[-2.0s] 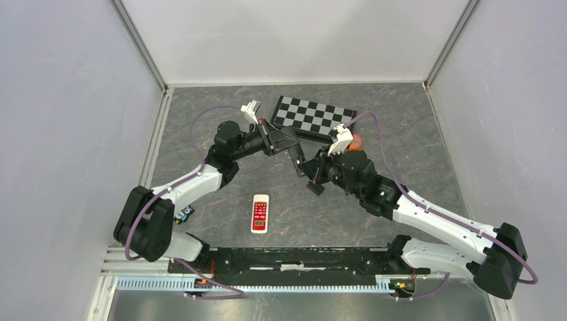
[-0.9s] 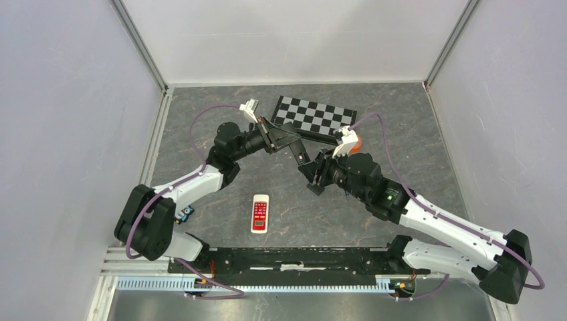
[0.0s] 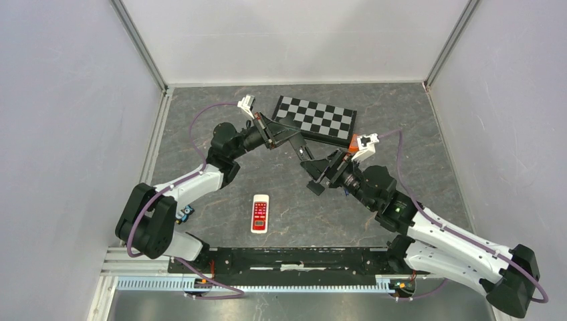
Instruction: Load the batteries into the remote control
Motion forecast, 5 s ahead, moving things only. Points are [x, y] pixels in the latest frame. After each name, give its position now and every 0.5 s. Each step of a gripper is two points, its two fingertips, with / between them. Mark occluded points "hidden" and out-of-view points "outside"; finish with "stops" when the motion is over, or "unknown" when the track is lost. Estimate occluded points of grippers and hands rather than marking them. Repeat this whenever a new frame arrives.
black remote control: [299, 146] [299, 146] [299, 146] [297, 149] [295, 152] [291, 163] [289, 164] [289, 165] stops
blue and purple battery: [346, 189] [346, 189] [346, 189] [346, 189] [346, 189] [346, 189] [346, 189] hidden hidden hidden [302, 180]
robot's left gripper: [299, 130]/[300, 129] [300, 128]/[300, 128] [300, 128]/[300, 128] [300, 130]/[300, 130] [296, 136]/[296, 136] [293, 149]/[293, 149] [292, 150]/[293, 150] [292, 150]/[293, 150] [290, 156]/[291, 156] [294, 159]/[294, 159] [296, 156]/[296, 156]
robot's right gripper: [302, 161]/[317, 164] [303, 151]/[308, 153] [304, 152]/[305, 153] [302, 155]/[308, 156] [309, 153]/[323, 151] [339, 174]/[350, 173] [347, 187]/[353, 186] [347, 189]/[348, 189] [334, 186]/[334, 186] [309, 182]/[309, 182] [305, 182]/[305, 182]

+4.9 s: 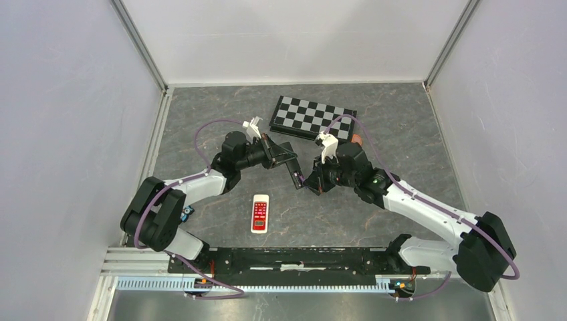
black remote control: [292, 168] [292, 168] [293, 168] [288, 169] [277, 171] [275, 172] [273, 170] [270, 170] [267, 164] [262, 161] [261, 160]
blue and purple battery: [302, 180] [300, 178] [313, 198] [312, 206] [312, 206] hidden hidden [333, 207] [334, 209] hidden hidden
robot's left gripper: [296, 156]/[296, 156] [295, 156]/[296, 155] [296, 157]/[296, 156] [289, 161]/[290, 161] [275, 162]/[276, 161] [274, 163]/[275, 162] [273, 159]/[274, 159] [269, 158]/[270, 158] [266, 152]/[267, 152] [261, 148]/[262, 147] [261, 149]/[262, 149]
robot's right gripper: [304, 182]/[304, 182] [303, 181]/[304, 180] [302, 180]/[304, 179] [304, 182]/[313, 178] [310, 207]/[320, 203] [314, 204]/[316, 203] [326, 203]/[326, 203] [322, 189]/[336, 192] [334, 198]/[340, 182] [338, 211]/[335, 197] [333, 213]/[331, 206]

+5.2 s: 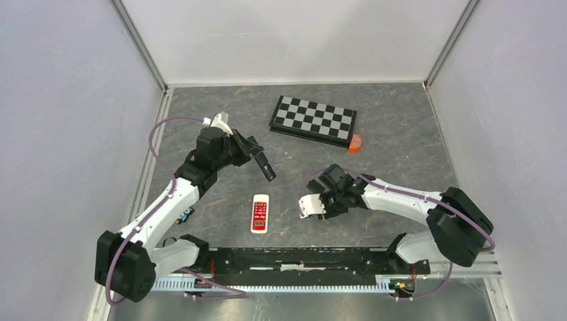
black remote control: [261, 160] [261, 162] [264, 163] [275, 172] [283, 177] [287, 175] [288, 174] [289, 172] [289, 169] [288, 165] [287, 164]
blue and purple battery: hidden hidden hidden hidden hidden [298, 189] [297, 187] hidden [299, 176] stops
robot's left gripper: [261, 149]/[262, 149] [261, 149]/[262, 148] [261, 150]/[262, 149] [274, 163]/[275, 163] [287, 166]/[288, 165] [290, 164]/[290, 164] [289, 163]/[289, 162] [290, 161]/[290, 160] [290, 157]/[290, 157] [288, 152]/[288, 151] [288, 151]/[288, 150]
robot's right gripper: [331, 212]/[328, 205] [328, 207]/[328, 206] [328, 206]/[328, 206] [321, 197]/[321, 197] [309, 189]/[309, 189] [298, 183]/[298, 183] [296, 181]/[297, 181] [295, 180]/[302, 176] [297, 169]/[312, 167] [300, 169]/[310, 173] [298, 170]/[304, 174]

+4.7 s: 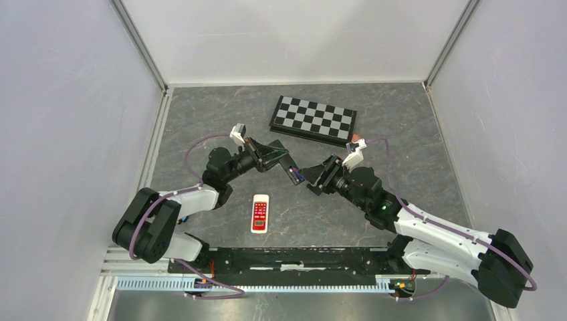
black remote control: [288, 164] [286, 163] [284, 160] [282, 160] [279, 164] [276, 167] [271, 170] [268, 171] [268, 170] [271, 171] [278, 176]
blue and purple battery: [298, 175] [296, 173] [294, 170] [291, 170] [288, 173] [285, 177] [280, 180] [277, 181] [277, 181] [279, 181] [286, 186]
robot's left gripper: [288, 151]/[288, 151] [288, 151]/[288, 151] [285, 150]/[285, 149] [287, 152]/[287, 151] [287, 154]/[287, 153] [283, 154]/[284, 153] [269, 159]/[270, 158] [267, 159]/[268, 159] [266, 159]/[267, 159] [269, 159]/[270, 159] [279, 166]/[280, 166]
robot's right gripper: [299, 170]/[306, 173] [298, 170]/[301, 172] [294, 168]/[296, 170] [290, 164]/[292, 165] [290, 166]/[299, 168] [302, 172]/[317, 163] [314, 192]/[326, 178] [314, 190]/[323, 180] [318, 193]/[322, 188] [318, 193]/[322, 188] [310, 193]/[314, 189]

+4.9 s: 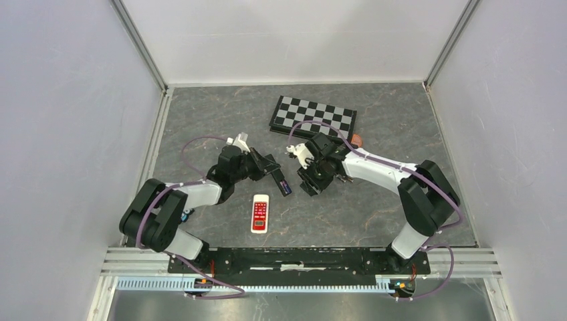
black battery cover: [309, 188] [307, 185] [301, 161] [301, 155] [301, 153] [300, 153] [302, 156] stops
robot's left gripper: [278, 166]/[279, 166] [278, 166]/[279, 166] [275, 163]/[276, 162] [282, 168]/[284, 166] [279, 175]/[284, 164] [277, 182]/[287, 165] [267, 195]/[281, 178] [263, 181]/[280, 168] [266, 176]/[283, 164] [277, 169]/[293, 160] [285, 164]/[297, 157]
robot's right gripper: [311, 193]/[316, 188] [303, 190]/[309, 184] [300, 159]/[313, 150] [307, 147]/[313, 144] [306, 148]/[309, 146] [307, 147]/[307, 147] [309, 152]/[309, 152] [308, 154]/[312, 152] [310, 150]/[310, 150] [315, 152]/[315, 152] [310, 154]/[316, 152]

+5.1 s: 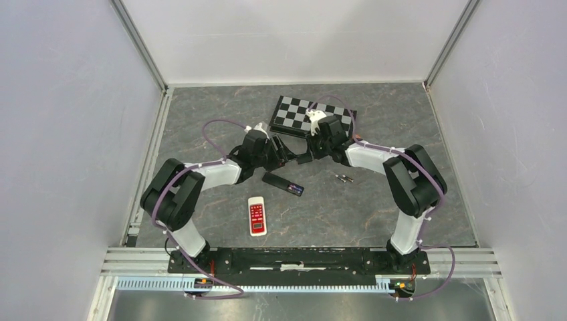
black battery cover: [304, 158] [304, 160] [300, 166] [297, 167] [299, 167] [304, 167] [298, 168] stops
robot's left gripper: [284, 163]/[296, 157] [282, 163]/[294, 156] [279, 162]/[291, 155] [267, 156]/[280, 147] [265, 159]/[278, 149] [273, 165]/[285, 156] [284, 166]/[295, 159] [294, 166]/[294, 166] stops
robot's right gripper: [309, 151]/[313, 149] [306, 151]/[307, 149] [310, 168]/[314, 164] [292, 169]/[308, 159] [300, 167]/[308, 164] [304, 169]/[311, 166] [297, 172]/[304, 170] [293, 170]/[299, 167] [301, 181]/[313, 164] [294, 189]/[299, 175] [296, 180]/[299, 172]

